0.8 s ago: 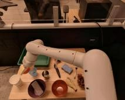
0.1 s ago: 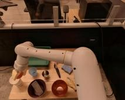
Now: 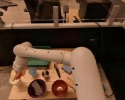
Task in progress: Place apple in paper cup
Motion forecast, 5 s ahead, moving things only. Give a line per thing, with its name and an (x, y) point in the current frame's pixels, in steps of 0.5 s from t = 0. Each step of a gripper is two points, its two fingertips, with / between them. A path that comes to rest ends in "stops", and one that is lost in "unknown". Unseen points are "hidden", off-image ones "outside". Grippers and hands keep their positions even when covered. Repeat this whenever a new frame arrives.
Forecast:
red-orange apple: (18, 75) (14, 77) (12, 78) (12, 77) (15, 79) stops
robot's right gripper: (16, 79)/(15, 79) (11, 80)/(10, 81) (13, 80)/(4, 85) (16, 76)/outside (17, 75)/(0, 85) stops

